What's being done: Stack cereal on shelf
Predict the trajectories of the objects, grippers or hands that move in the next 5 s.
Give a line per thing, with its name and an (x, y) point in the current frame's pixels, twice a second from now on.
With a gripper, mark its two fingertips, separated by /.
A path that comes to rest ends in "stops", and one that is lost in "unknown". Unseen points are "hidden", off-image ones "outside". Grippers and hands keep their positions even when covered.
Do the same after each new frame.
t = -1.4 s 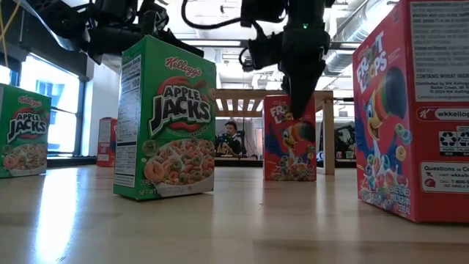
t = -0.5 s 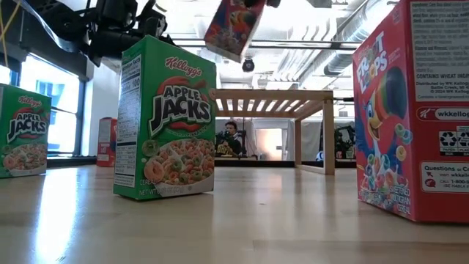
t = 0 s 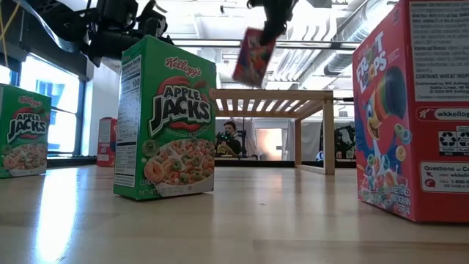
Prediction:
red Froot Loops box: (254, 58) (252, 62) (250, 65) (248, 68) (248, 68) (248, 69) (240, 73) (238, 75) stops
robot's left gripper: (200, 61)/(200, 61) (200, 61)/(200, 60) (200, 62)/(200, 61) (200, 63)/(200, 62) (200, 60)/(200, 60) (221, 64)/(221, 64) (226, 70)/(226, 70) (223, 73)/(223, 73) (221, 73)/(221, 73) (217, 70)/(217, 70) (217, 69)/(217, 69)
robot's right gripper: (262, 53)/(262, 56) (264, 64)/(264, 67) (254, 53)/(255, 56) (291, 45)/(291, 45) (277, 80)/(277, 80) (255, 81)/(255, 81) (242, 96)/(242, 96) (239, 91)/(239, 91) (245, 80)/(245, 80) (235, 92)/(235, 92) (235, 92)/(235, 92)

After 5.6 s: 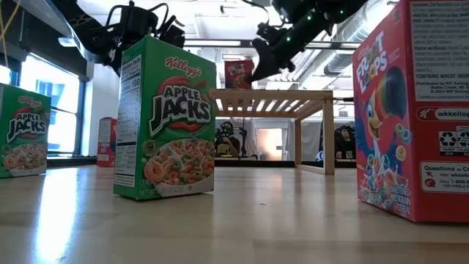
green Apple Jacks box: (166, 119) (166, 119) (166, 119) (166, 119) (166, 119) (166, 119) (166, 119) (166, 119) (164, 117) (160, 114) (210, 41)
robot's left gripper: (216, 73)/(216, 73) (219, 75)/(219, 75) (219, 75)/(219, 75) (212, 58)/(212, 58) (207, 52)/(207, 52) (208, 45)/(208, 45) (208, 47)/(208, 47) (208, 49)/(208, 49) (208, 49)/(208, 49) (208, 49)/(208, 49) (206, 53)/(206, 53)
robot's right gripper: (252, 86)/(252, 86) (246, 94)/(246, 94) (249, 95)/(249, 95) (298, 73)/(298, 73) (327, 53)/(327, 53) (289, 16)/(287, 29) (199, 23)/(191, 51) (192, 60)/(182, 82) (183, 85)/(171, 101) (177, 79)/(169, 92) outside/(202, 11)

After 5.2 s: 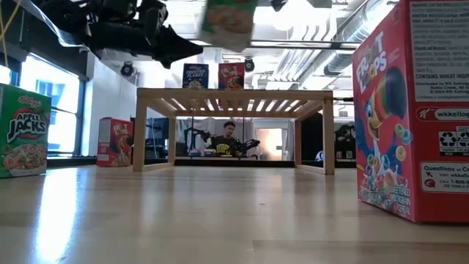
green Apple Jacks box: (230, 12) (260, 47) (275, 70) stops
robot's right gripper: outside (282, 43)/(282, 48) (281, 65)/(281, 69) (277, 65)/(279, 71) (285, 32)/(287, 39) (288, 49)/(288, 49) (258, 63)/(258, 63) (255, 77)/(255, 77) (264, 92)/(264, 92) (264, 105)/(264, 105) (264, 104)/(264, 104)

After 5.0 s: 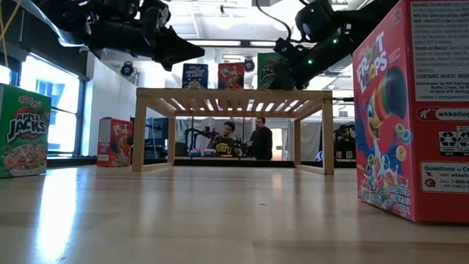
robot's right gripper: (264, 104)/(264, 104) (273, 95)/(273, 95) (275, 99)/(275, 99) (273, 98)/(273, 98) (264, 95)/(264, 95) (267, 93)/(267, 93) (269, 94)/(269, 94) (268, 94)/(268, 94) (267, 93)/(267, 93) (266, 89)/(266, 89) (270, 82)/(270, 82)

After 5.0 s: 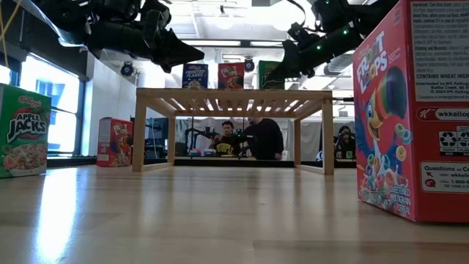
blue Frosted Flakes box: hidden hidden hidden hidden hidden hidden hidden hidden hidden (362, 79) (320, 36)
robot's left gripper: (204, 56)/(204, 56) (204, 56)/(204, 56) (204, 55)/(204, 55) (207, 65)/(207, 65) (207, 65)/(207, 65) (206, 66)/(206, 66) (206, 67)/(206, 67) (205, 70)/(205, 70) stops
robot's right gripper: (270, 82)/(270, 82) (270, 84)/(270, 84) (283, 80)/(283, 80) (264, 89)/(264, 89) (267, 80)/(267, 80) (343, 90)/(351, 92) (372, 114)/(392, 113) (368, 125)/(390, 124) (365, 136)/(382, 135) (365, 107)/(375, 107) (324, 25)/(329, 30)

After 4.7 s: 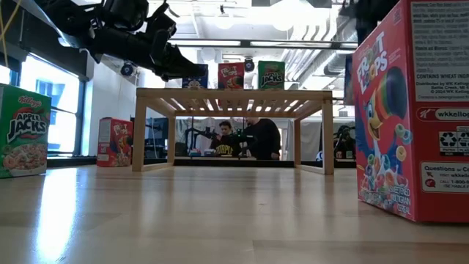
blue Frosted Flakes box: (362, 79) (296, 44) (255, 52) (245, 44) (241, 40) (237, 37) (220, 41) (197, 54) (192, 71) stops
robot's left gripper: (204, 73)/(204, 73) (205, 71)/(205, 71) (216, 39)/(215, 36) (223, 21)/(222, 9) (232, 29)/(232, 19) (233, 27)/(233, 20) (224, 29)/(224, 24) (192, 45)/(192, 42) (189, 66)/(190, 63) (189, 73)/(190, 69) (186, 60)/(187, 56)
robot's right gripper: (361, 69)/(371, 70) (295, 29)/(298, 34) (256, 40)/(257, 44) (251, 32)/(252, 37) (247, 26)/(247, 31) (245, 22)/(245, 29) (246, 8)/(246, 16) outside outside outside outside

